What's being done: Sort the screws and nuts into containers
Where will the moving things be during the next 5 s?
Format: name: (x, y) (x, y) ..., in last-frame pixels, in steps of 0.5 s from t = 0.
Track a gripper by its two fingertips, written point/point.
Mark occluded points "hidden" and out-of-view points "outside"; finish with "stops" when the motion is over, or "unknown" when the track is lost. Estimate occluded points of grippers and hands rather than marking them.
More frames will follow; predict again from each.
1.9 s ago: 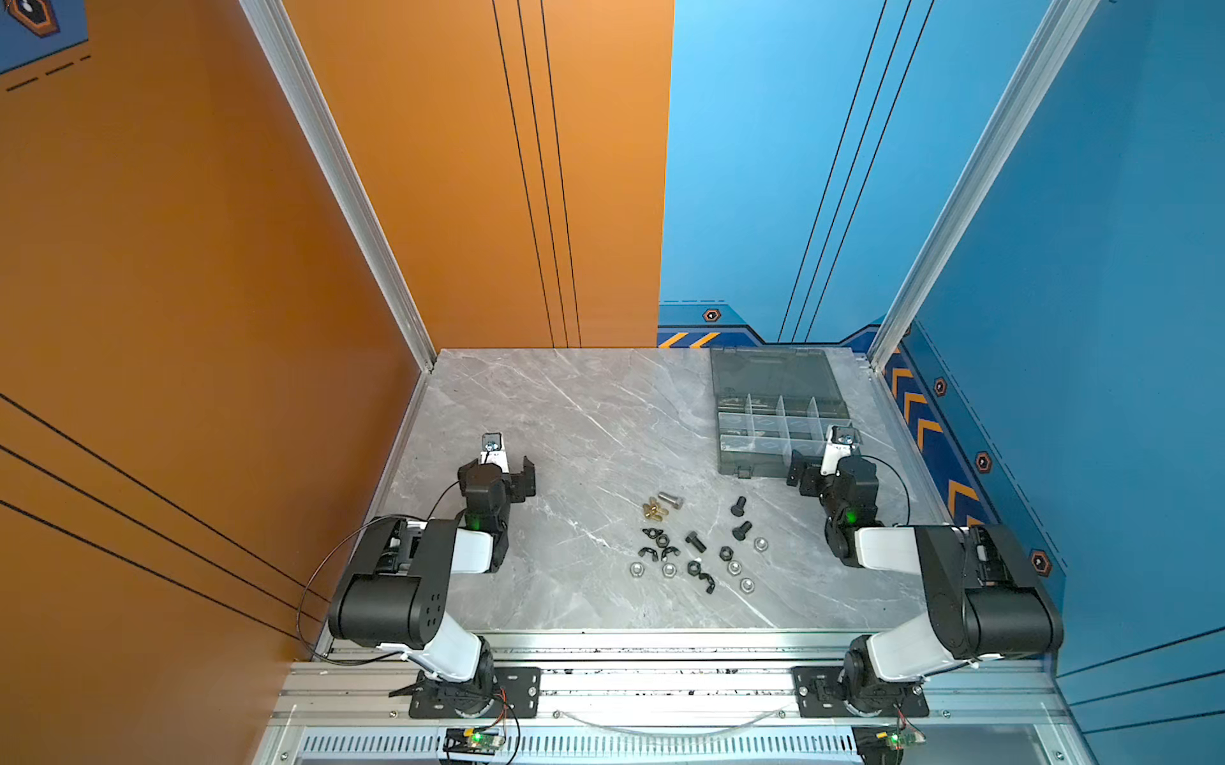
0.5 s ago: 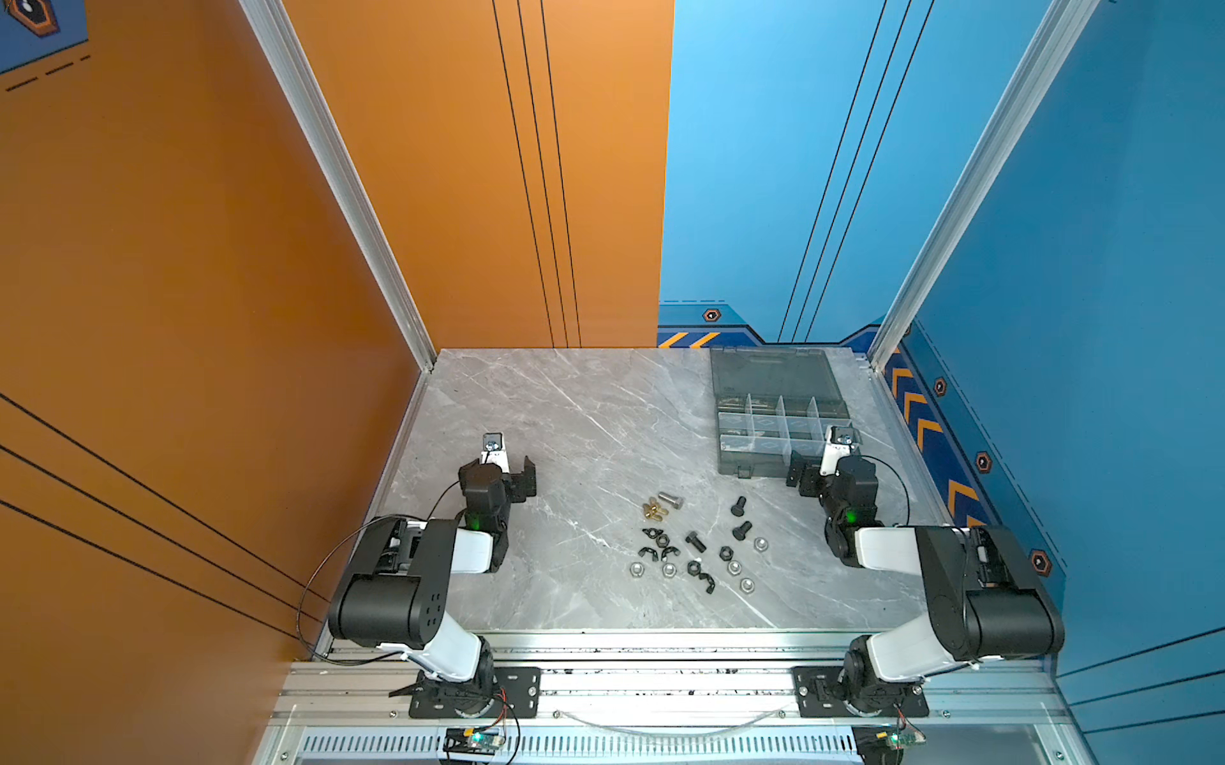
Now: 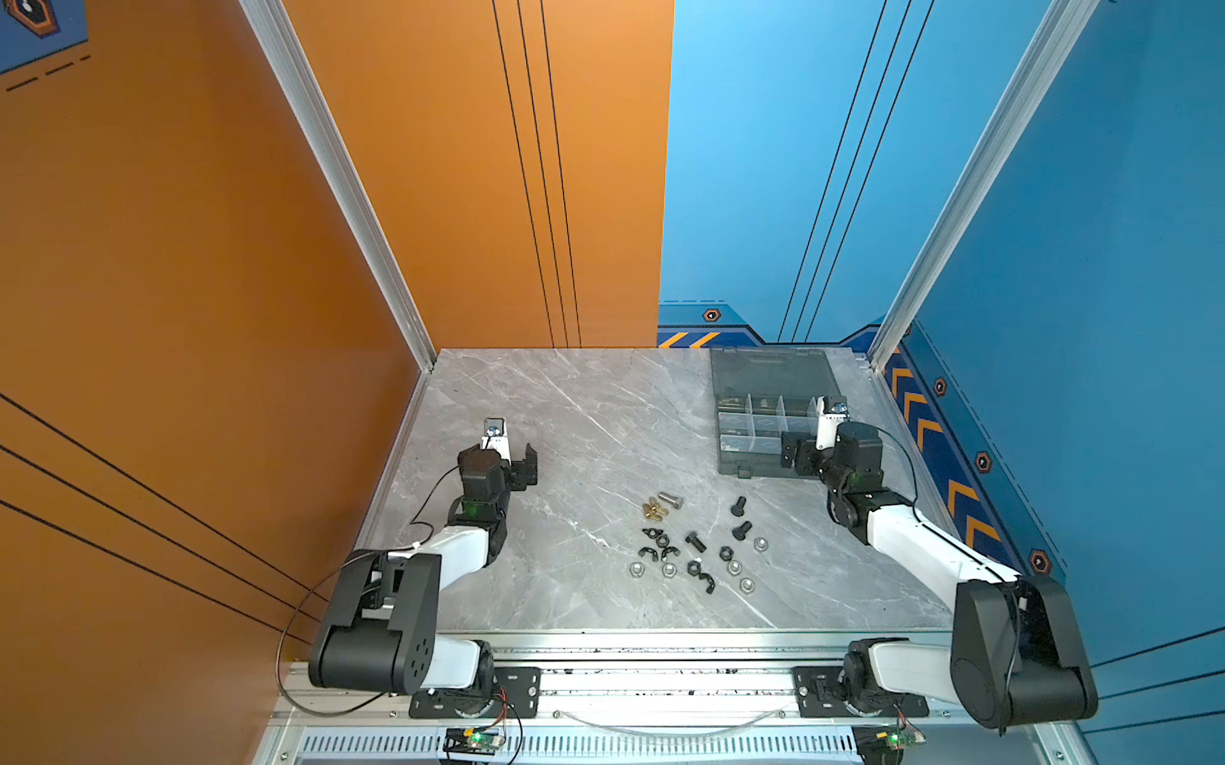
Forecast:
robot's left gripper: (482, 446)/(529, 447) (501, 449)/(549, 447) (539, 494)/(583, 485) (545, 512)/(589, 499) (546, 513)/(590, 500) (549, 512)/(593, 500) (549, 514)/(594, 501) (550, 515)/(594, 502) (549, 514)/(594, 502) (558, 510)/(601, 497) (568, 502)/(610, 490)
robot's right gripper: (784, 435)/(831, 435) (705, 457)/(739, 442) (658, 512)/(680, 499) (651, 509)/(664, 504) (657, 509)/(669, 506) (658, 507)/(667, 505) (655, 504)/(664, 502) (653, 505)/(660, 503) (655, 503)/(657, 502) (678, 453)/(680, 453) (728, 416)/(731, 416)

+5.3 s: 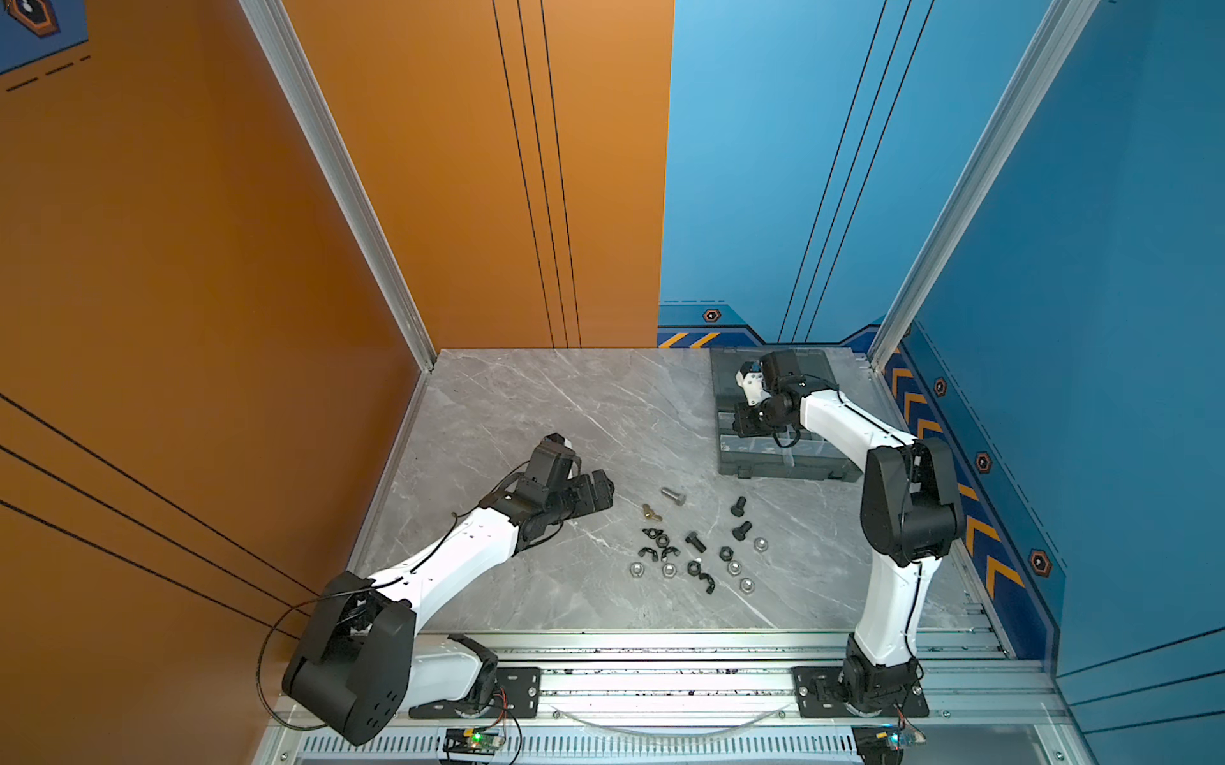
robot's right gripper: (736, 426)/(739, 426) (736, 426)/(738, 425) (731, 425)/(745, 423) (704, 448)/(721, 443) (667, 510)/(684, 500) (651, 511)/(667, 500) (643, 522)/(658, 511) (643, 523)/(658, 513) (641, 522)/(655, 512) (645, 517)/(652, 513) (650, 508)/(653, 506)

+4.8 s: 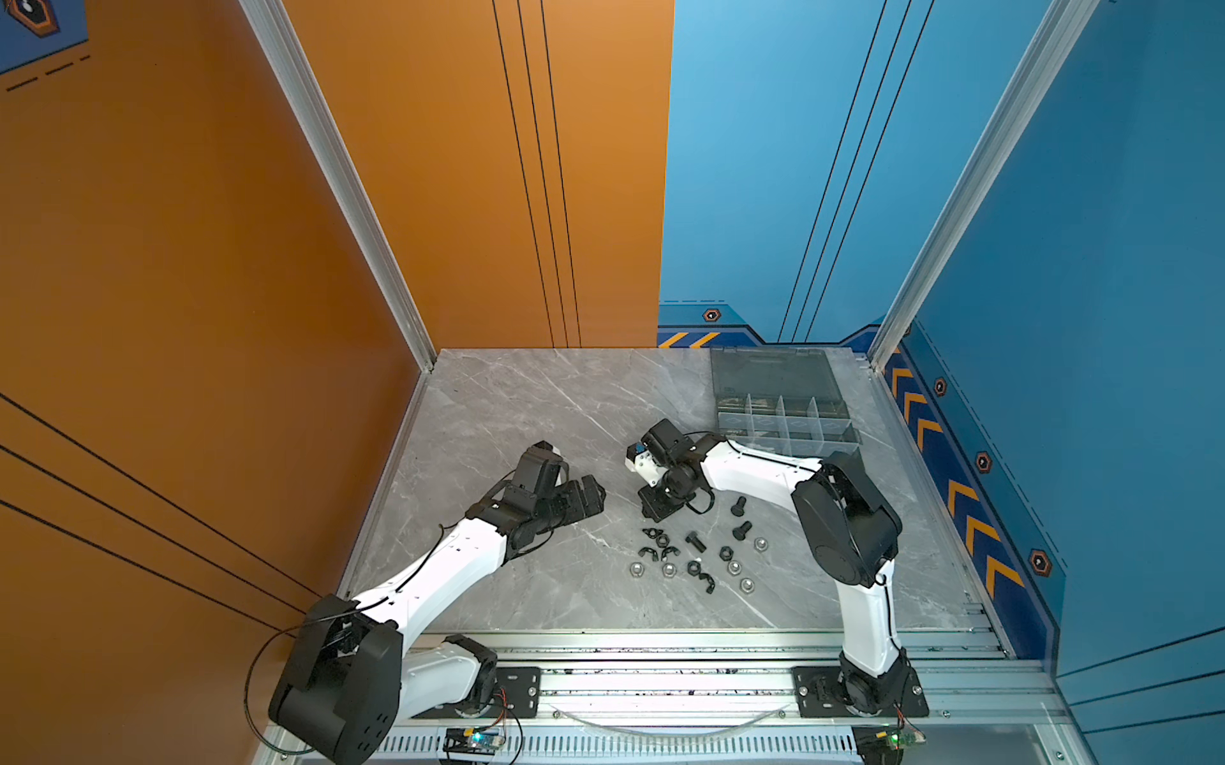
robot's left gripper: (563, 508)/(604, 493) (569, 503)/(609, 488) (578, 499)/(614, 483) (591, 493)/(625, 476) (594, 491)/(627, 474) (594, 490)/(627, 474) (595, 492)/(627, 475) (595, 495)/(626, 477) (589, 500)/(618, 480) stops
robot's right gripper: (646, 513)/(649, 512) (673, 462)/(676, 461) (722, 408)/(725, 408) (737, 419)/(740, 419) (736, 426)/(743, 425) (732, 421)/(751, 418) (726, 463)/(746, 459) (701, 518)/(719, 509) (668, 522)/(681, 507) (646, 530)/(654, 516) (642, 532)/(648, 521)

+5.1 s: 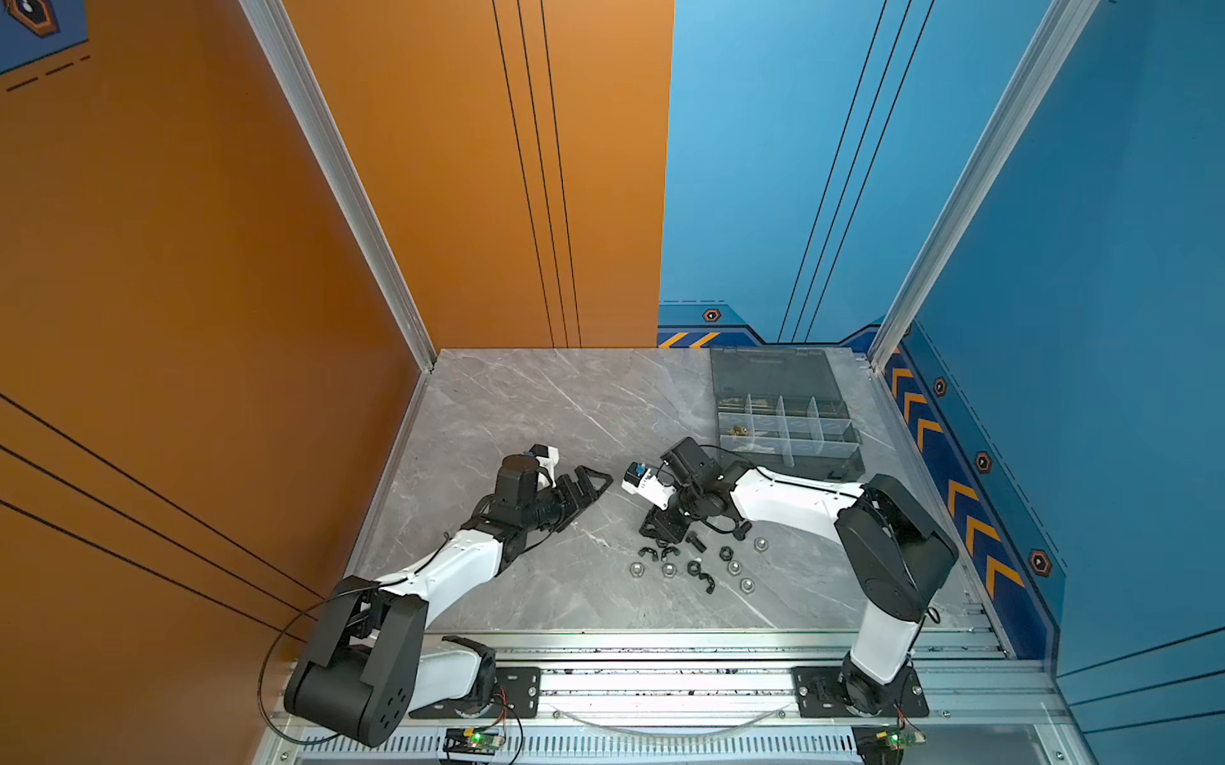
robot's right gripper: (642, 533)/(648, 522) (641, 534)/(646, 525) (643, 535)/(647, 529) (644, 531)/(645, 529) (652, 507)/(653, 506) (723, 422)/(723, 422) (763, 411)/(764, 411) (767, 418)/(772, 418) (762, 413)/(779, 411) (698, 452)/(714, 440) (684, 505)/(699, 490)

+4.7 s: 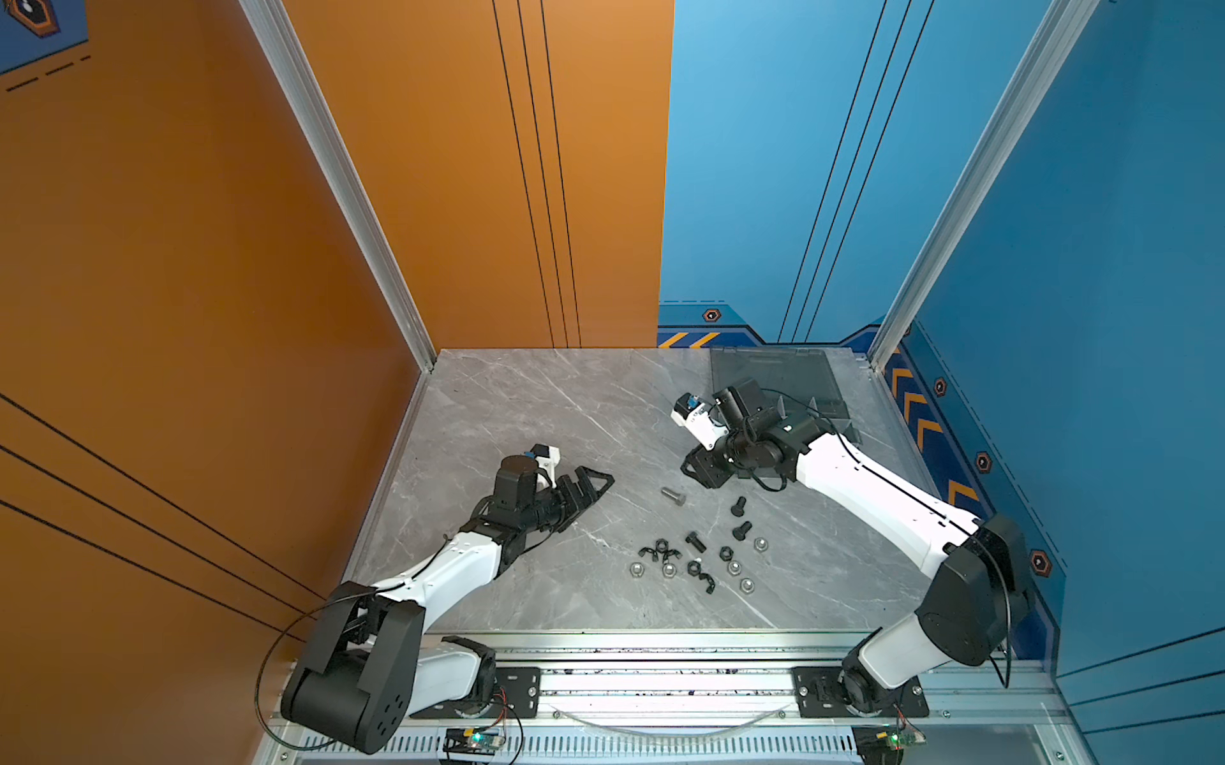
second black wing nut: (649, 553) (649, 553) (649, 553) (649, 553) (649, 553) (649, 553) (649, 553) (650, 549) (671, 498) (733, 435) (766, 417)
robot's right gripper: (684, 470)/(700, 456) (680, 524)/(693, 508) (659, 535)/(670, 516) (651, 546)/(658, 532) (648, 552)/(652, 543) (649, 554)/(652, 547) (647, 556)/(650, 549) (648, 548)/(649, 546) (658, 512)/(659, 511) (738, 418)/(740, 418) (768, 412)/(769, 412)

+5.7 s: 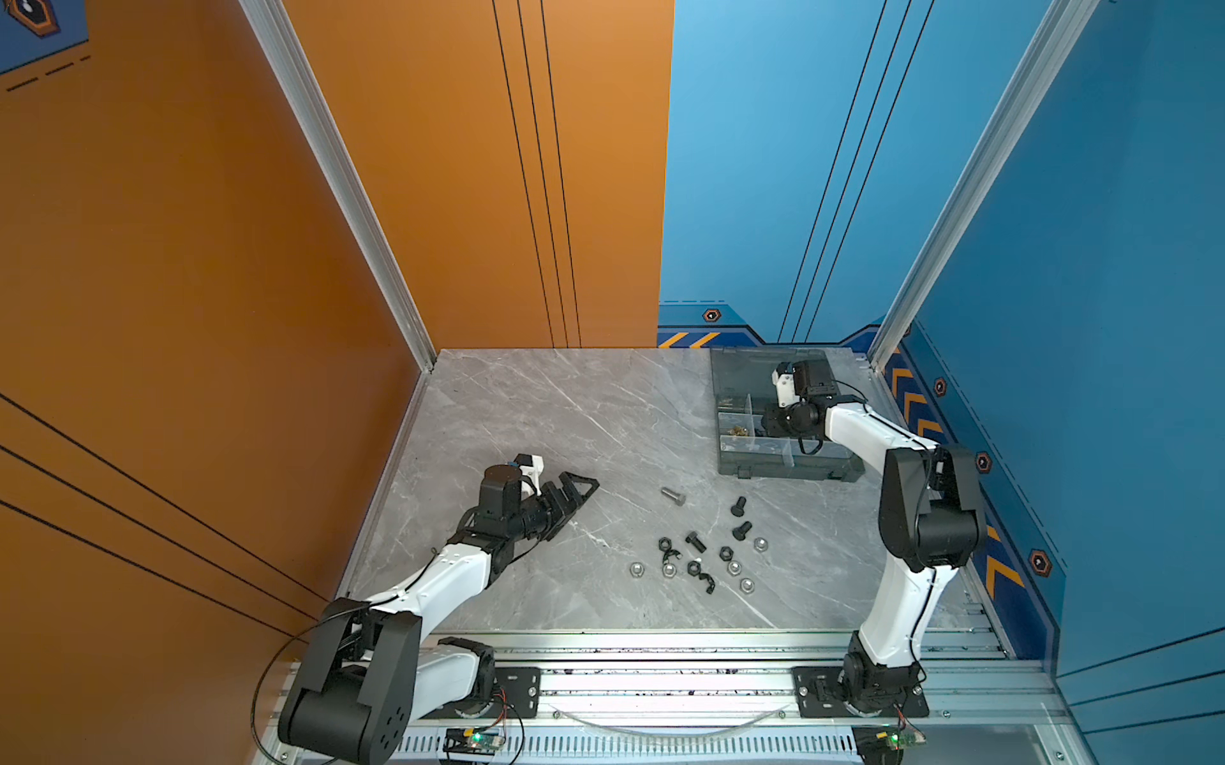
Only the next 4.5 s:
robot's right gripper: (763, 422)/(777, 422) (743, 425)/(759, 422) (695, 498)/(706, 484) (677, 541)/(683, 523) (680, 550)/(687, 532) (676, 541)/(684, 524) (664, 541)/(672, 524) (659, 538)/(666, 521) (669, 546)/(672, 526) (668, 552)/(669, 533)

